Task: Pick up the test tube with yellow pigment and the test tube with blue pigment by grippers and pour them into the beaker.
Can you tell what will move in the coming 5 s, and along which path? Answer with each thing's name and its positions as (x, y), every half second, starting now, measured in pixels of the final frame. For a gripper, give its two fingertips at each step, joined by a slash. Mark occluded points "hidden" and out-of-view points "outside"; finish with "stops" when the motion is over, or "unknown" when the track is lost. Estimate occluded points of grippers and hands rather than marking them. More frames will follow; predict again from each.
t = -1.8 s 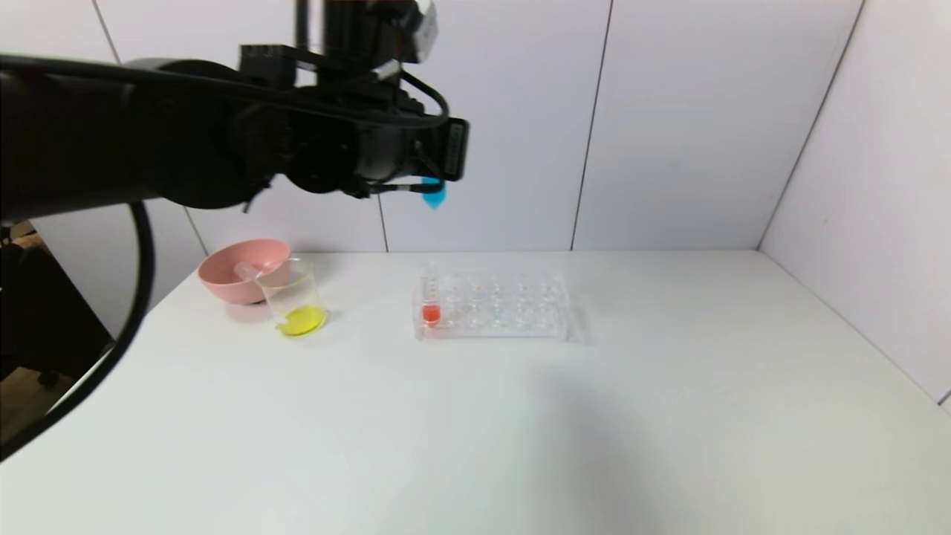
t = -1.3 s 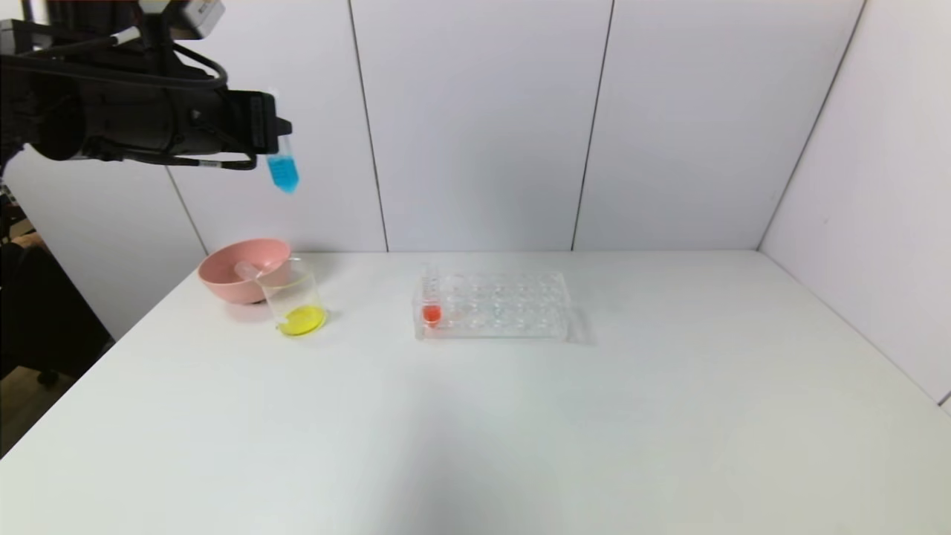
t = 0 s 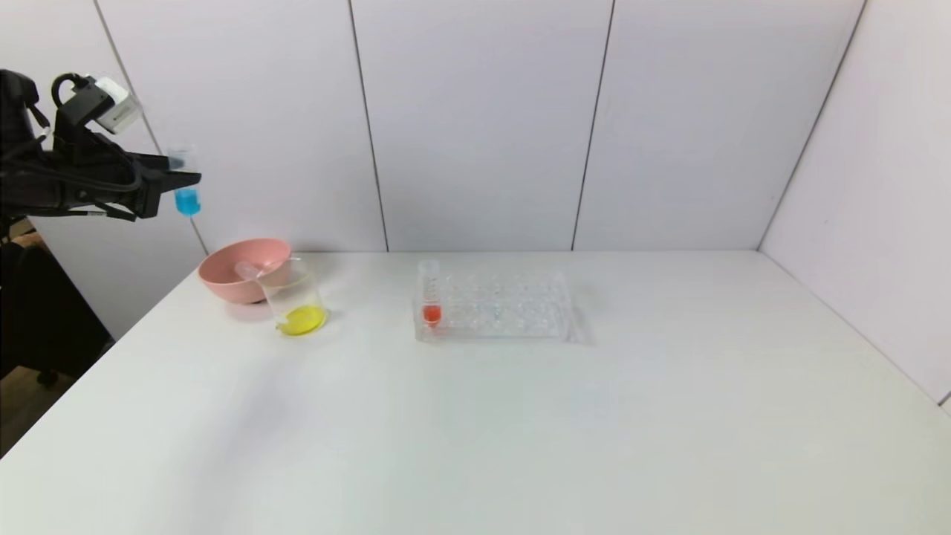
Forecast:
test tube with blue pigment: (184, 181) (218, 197) (226, 204) (229, 222) (224, 233) (224, 236) (228, 239) (231, 245) (234, 252) stops
robot's left gripper: (183, 168)/(195, 176) (216, 186)/(225, 196) (229, 193)/(236, 205) (232, 214)/(236, 227) (228, 226)/(231, 239) (230, 225)/(233, 239) (238, 227)/(240, 241) (239, 236)/(238, 250) (243, 237)/(242, 251) (241, 251)/(240, 265) (238, 249)/(237, 263)

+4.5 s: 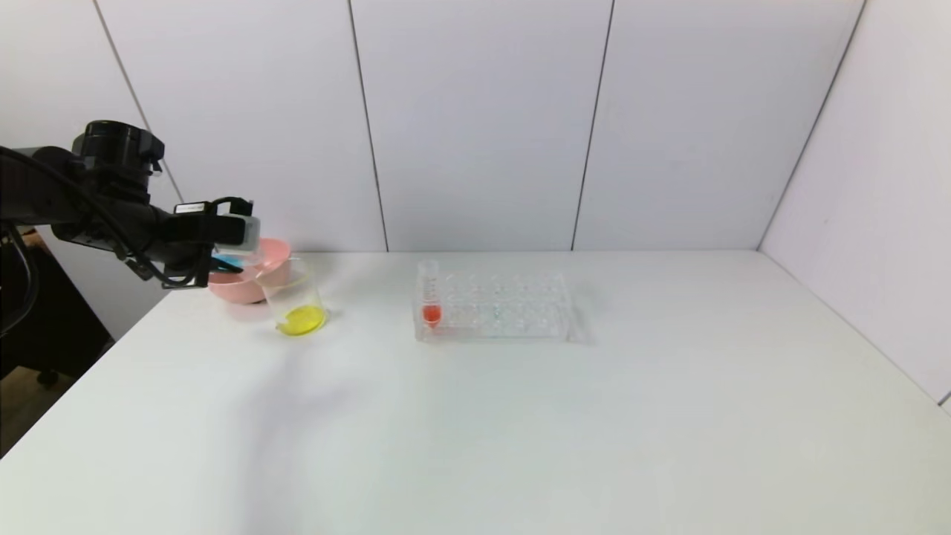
test tube with blue pigment: (236, 260) (235, 257) (237, 258) (234, 263) (239, 264) (237, 264) (234, 264) (239, 267) (244, 266) (254, 269) (261, 266)
robot's left gripper: (241, 251)/(239, 266) (238, 249)/(236, 264) (237, 250)/(235, 265) (230, 255)/(228, 270) (234, 255)/(231, 269) (232, 256)/(229, 270) (224, 254)/(220, 268) (225, 257)/(220, 271) (229, 256)/(225, 269) (240, 258)/(235, 271) (240, 254)/(235, 267)

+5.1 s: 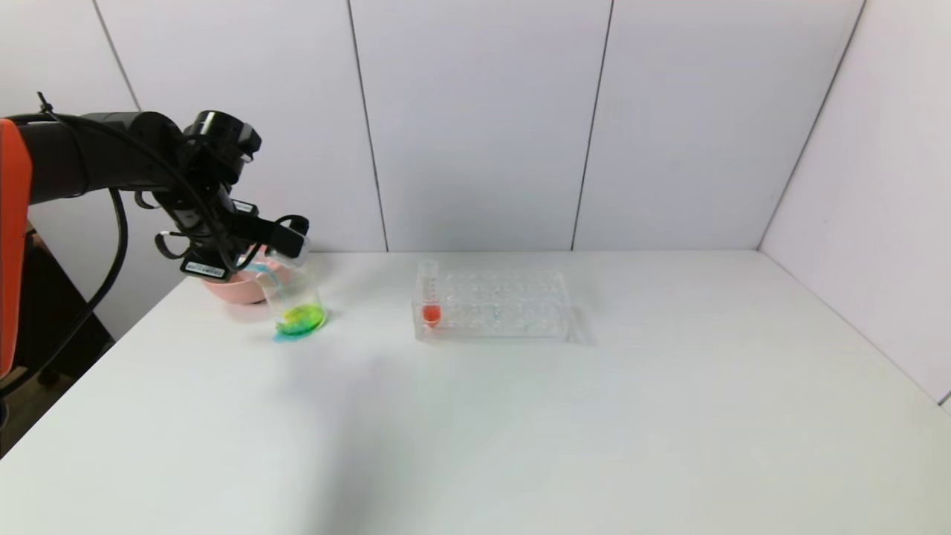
test tube with blue pigment: (262, 266) (261, 262) (259, 254) (253, 239) (240, 225) (227, 211) (242, 244) (235, 262) stops
robot's left gripper: (240, 253)/(235, 266) (236, 244)/(229, 257) (241, 242)/(234, 255) (251, 228)/(253, 241) (236, 191)/(246, 199) (223, 190)/(233, 194) (237, 230)/(247, 233) (228, 230)/(254, 238) (214, 214)/(257, 228) (150, 100)/(210, 122) outside

